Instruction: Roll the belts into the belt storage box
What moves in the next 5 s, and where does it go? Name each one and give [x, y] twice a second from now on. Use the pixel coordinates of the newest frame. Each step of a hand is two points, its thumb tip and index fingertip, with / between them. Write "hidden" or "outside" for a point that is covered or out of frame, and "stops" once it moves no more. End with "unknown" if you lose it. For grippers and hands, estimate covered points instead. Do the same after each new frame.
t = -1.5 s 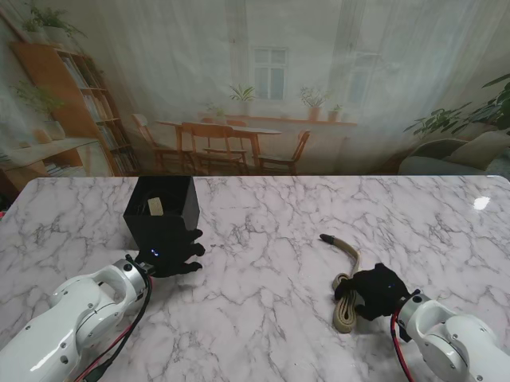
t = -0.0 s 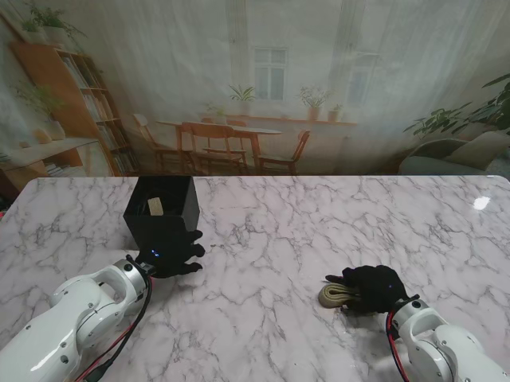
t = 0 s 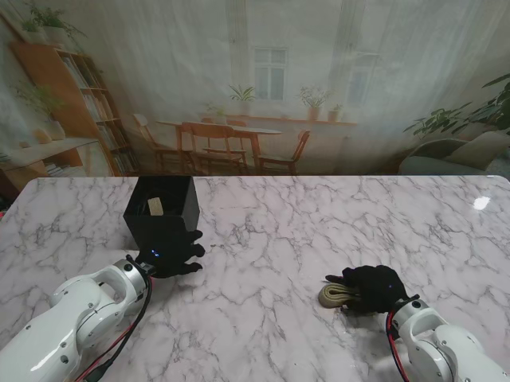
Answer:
khaki woven belt: [347, 298] [347, 298] [347, 298] [347, 299] [336, 303] [328, 298] [328, 299] [323, 296] [306, 278] [291, 271] [278, 267]
left hand: [201, 267]/[203, 253] [201, 268]/[204, 253] [202, 268]/[204, 254] [203, 268]/[205, 254] [209, 272]/[213, 253] [209, 272]/[214, 252] [209, 273]/[214, 253] [219, 278]/[227, 247] [242, 284]/[255, 235] [251, 284]/[263, 233] [259, 286]/[270, 236]
right hand: [342, 309]/[327, 278] [340, 308]/[330, 271] [338, 306]/[333, 265] [338, 306]/[330, 269] [328, 311]/[317, 269] [323, 308]/[314, 267] [322, 309]/[320, 276] [317, 303]/[317, 276] [298, 287]/[295, 256] [283, 280]/[271, 231] [270, 277]/[257, 228]

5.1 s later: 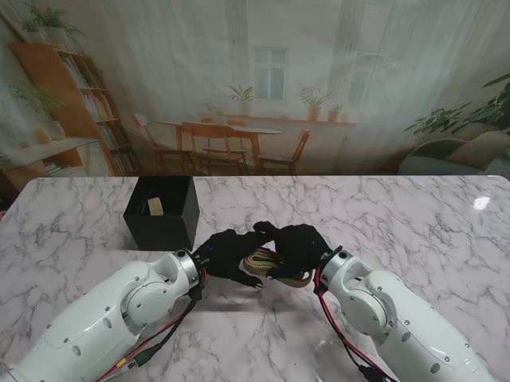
khaki woven belt: [276, 267] [273, 267] [271, 267] [266, 266] [250, 255] [219, 219] [177, 184] [163, 184] [150, 184] [142, 185] [151, 190]
left hand: [261, 286]/[271, 236] [260, 282]/[267, 240] [259, 279]/[263, 244] [255, 275]/[257, 246] [239, 265]/[241, 235] [206, 230]/[209, 199] [164, 196]/[165, 163] [151, 195]/[152, 164] [138, 195]/[139, 165] [130, 195]/[130, 166] [138, 199]/[139, 171]
right hand: [268, 276]/[255, 228] [266, 270]/[256, 226] [264, 265]/[256, 225] [270, 256]/[266, 221] [303, 239]/[305, 213] [322, 242]/[326, 222] [324, 242]/[327, 223] stops

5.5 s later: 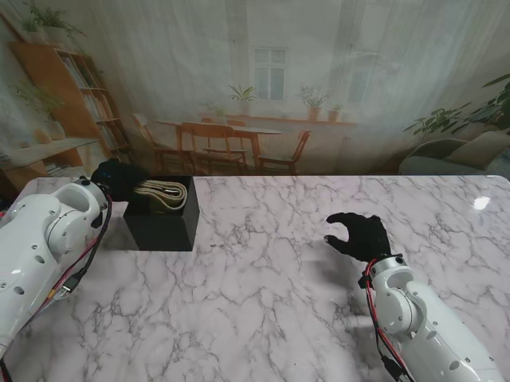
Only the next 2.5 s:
left hand: [147, 203]/[148, 176] [151, 208]/[153, 181] [159, 197]/[162, 168] [173, 176]/[178, 141] [233, 224]/[239, 197] [236, 236]/[237, 220]
right hand: [325, 238]/[328, 220] [325, 238]/[328, 220] [324, 237]/[326, 219] [321, 236]/[323, 216] [304, 229]/[303, 205] [300, 236]/[300, 214]

